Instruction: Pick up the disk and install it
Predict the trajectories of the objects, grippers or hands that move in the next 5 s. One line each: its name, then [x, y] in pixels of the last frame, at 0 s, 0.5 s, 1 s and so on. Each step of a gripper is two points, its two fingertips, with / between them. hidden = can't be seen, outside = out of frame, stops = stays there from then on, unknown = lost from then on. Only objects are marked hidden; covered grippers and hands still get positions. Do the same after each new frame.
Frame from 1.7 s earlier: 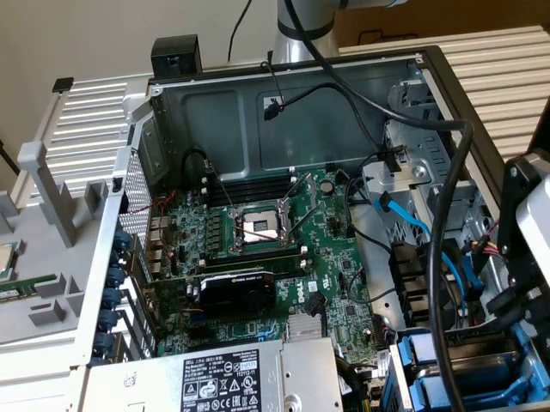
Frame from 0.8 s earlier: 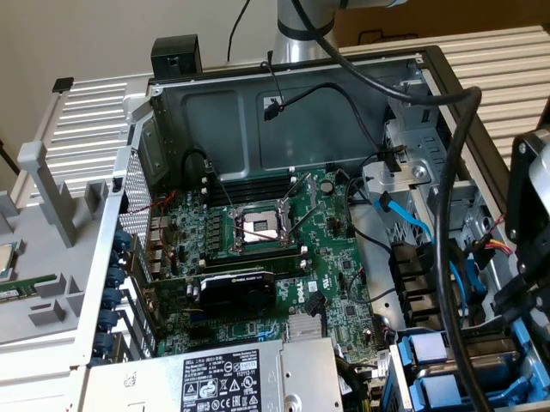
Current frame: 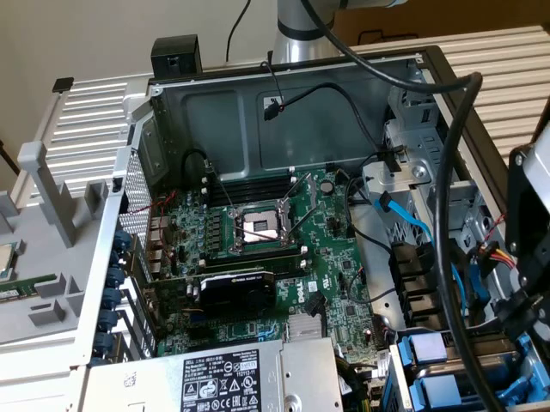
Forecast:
black two-finger gripper: [498, 314]/[507, 333] [496, 319]/[505, 339] [495, 325]/[504, 344] [495, 331]/[504, 351] [497, 338]/[508, 360] [496, 340]/[507, 364] [495, 339]/[506, 364] [493, 337]/[504, 360] [493, 336]/[504, 358] [493, 334]/[503, 356] [491, 332]/[502, 354]

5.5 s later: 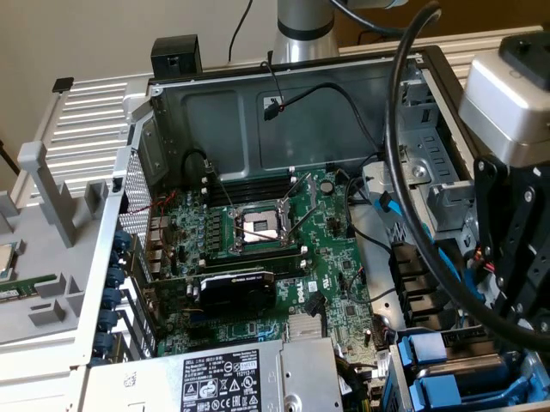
black two-finger gripper: [490, 330]/[500, 351] [488, 328]/[499, 348] [487, 326]/[497, 346] [485, 324]/[496, 344] [483, 322]/[494, 342] [481, 319]/[492, 337] [477, 315]/[488, 331] [473, 310]/[484, 324] [472, 308]/[482, 322] [470, 305]/[480, 320] [470, 303]/[479, 318]

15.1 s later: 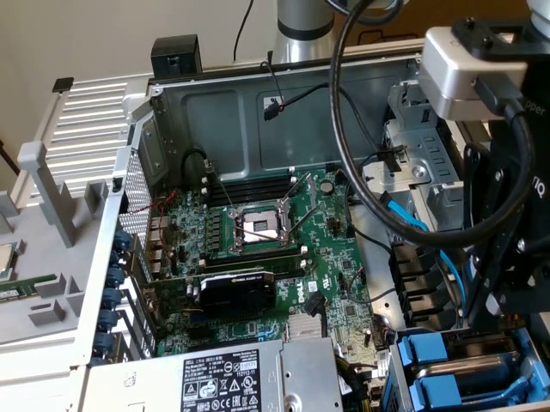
black two-finger gripper: [464, 314]/[473, 330] [463, 312]/[477, 337] [463, 309]/[480, 343] [465, 307]/[483, 346] [469, 305]/[487, 349] [471, 304]/[489, 350] [473, 303]/[491, 351] [475, 303]/[493, 352] stops

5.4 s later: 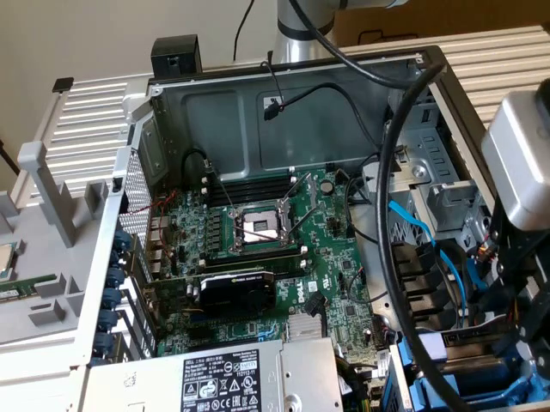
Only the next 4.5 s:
black two-finger gripper: [478, 306]/[495, 350] [477, 307]/[494, 351] [475, 309]/[493, 353] [474, 310]/[491, 354] [474, 310]/[491, 355] [475, 310]/[491, 355] [476, 312]/[491, 354] [478, 317]/[489, 349] stops

